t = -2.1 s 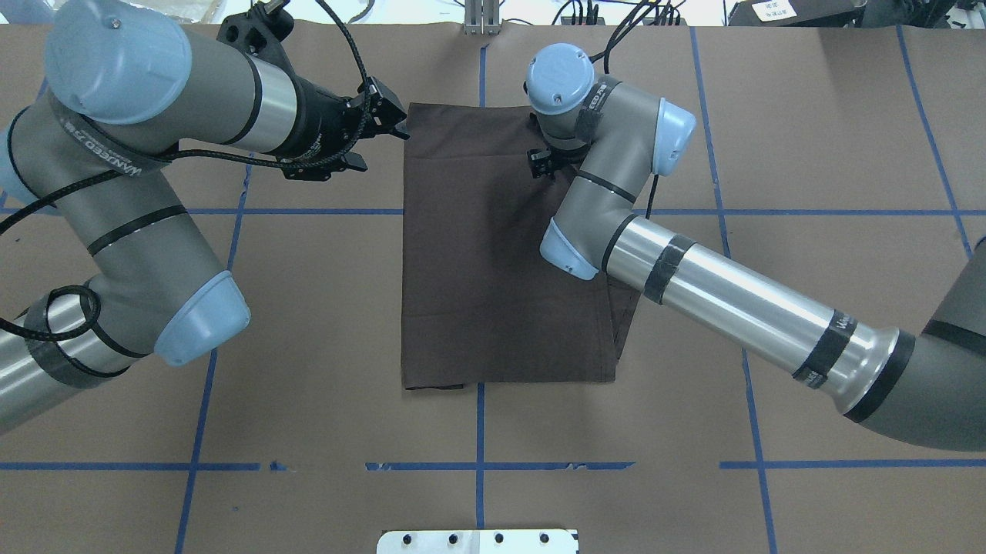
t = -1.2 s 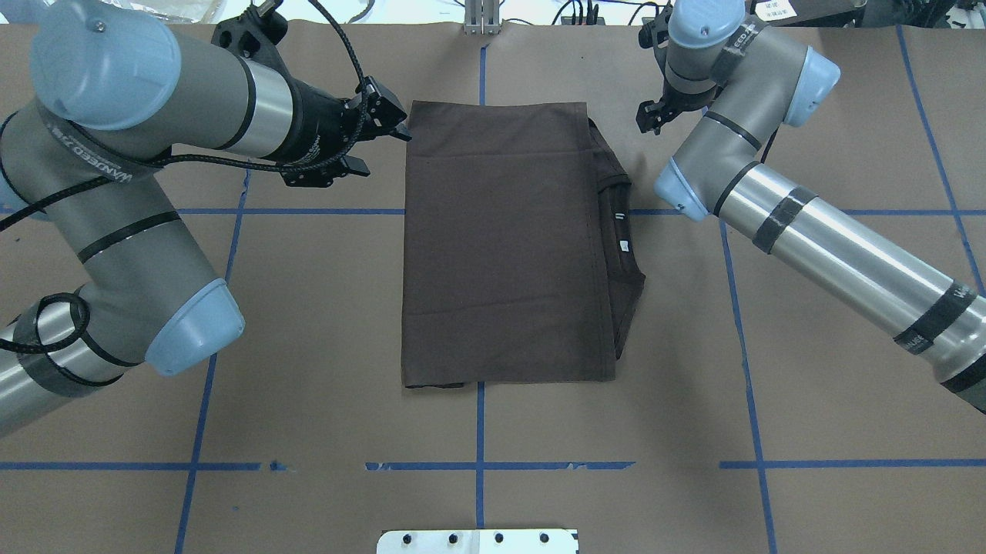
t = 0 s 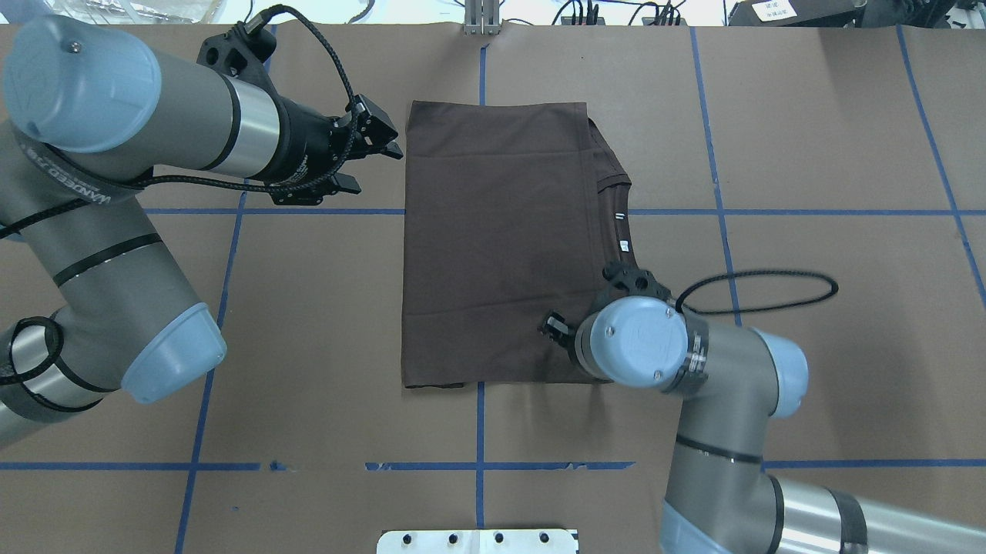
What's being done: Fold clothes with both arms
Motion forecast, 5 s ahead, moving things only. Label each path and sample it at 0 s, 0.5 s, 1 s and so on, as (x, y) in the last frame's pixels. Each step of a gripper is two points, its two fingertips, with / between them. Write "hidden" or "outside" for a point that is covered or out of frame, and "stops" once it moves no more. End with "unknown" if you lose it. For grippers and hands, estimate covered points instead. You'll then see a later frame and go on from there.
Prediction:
robot's left gripper: (359, 184)/(397, 152) (360, 200)/(399, 169) (361, 204)/(400, 174) (360, 205)/(399, 175) (360, 206)/(399, 176) (360, 207)/(399, 177) (359, 207)/(398, 177) (360, 208)/(398, 178) (357, 223)/(395, 194) (375, 284)/(411, 257) (390, 348)/(426, 323)
robot's right gripper: (557, 332)/(605, 360) (574, 347)/(610, 376) (582, 336)/(609, 359) (590, 341)/(610, 358) (590, 342)/(620, 365) (595, 347)/(618, 365) (593, 347)/(614, 364) (603, 352)/(607, 355) stops

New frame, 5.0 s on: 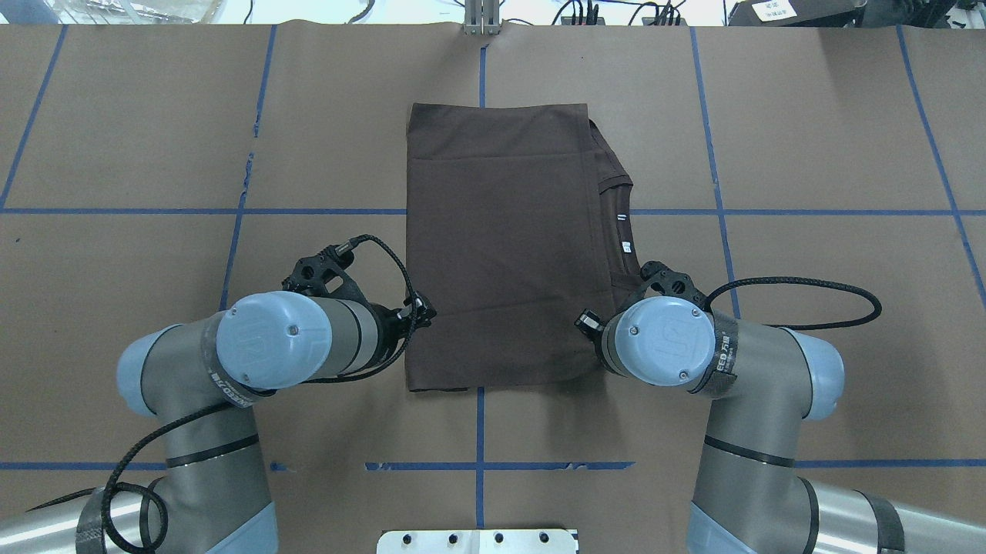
dark brown T-shirt: (512, 245) (512, 245) (512, 245) (512, 246) (511, 249) (510, 255) (509, 273) (506, 305) (510, 275) (509, 259) (502, 234)
robot's left gripper: (390, 346)/(425, 321) (396, 379)/(431, 356) (397, 382)/(430, 361) (401, 385)/(428, 367) (412, 380)/(422, 373) (421, 374)/(422, 373) (420, 398)/(421, 397) (412, 413)/(413, 412) (406, 294)/(407, 293) (417, 218)/(418, 217) (400, 153)/(401, 152)
robot's right gripper: (607, 347)/(610, 350) (605, 347)/(609, 350) (607, 348)/(610, 350) (604, 347)/(608, 350) (603, 347)/(606, 349) (602, 347)/(605, 349) (592, 395)/(596, 397) (604, 392)/(608, 395) (593, 280)/(596, 283) (578, 222)/(581, 224) (574, 175)/(579, 177)

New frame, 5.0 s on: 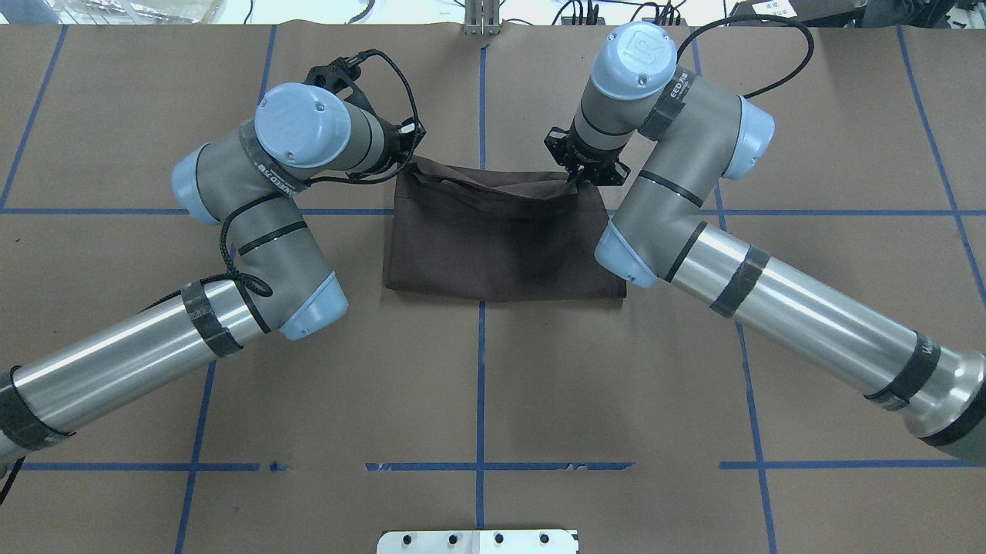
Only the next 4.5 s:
robot's left gripper: (401, 155)/(403, 154) (362, 128)/(397, 108) (280, 174)/(332, 153) (88, 184)/(147, 199) outside outside outside outside outside outside
robot's right gripper: (574, 177)/(578, 179) (598, 102)/(638, 116) (686, 82)/(739, 99) (858, 89)/(912, 92) (963, 114)/outside outside outside (974, 154)/outside (967, 152)/outside (958, 143)/outside

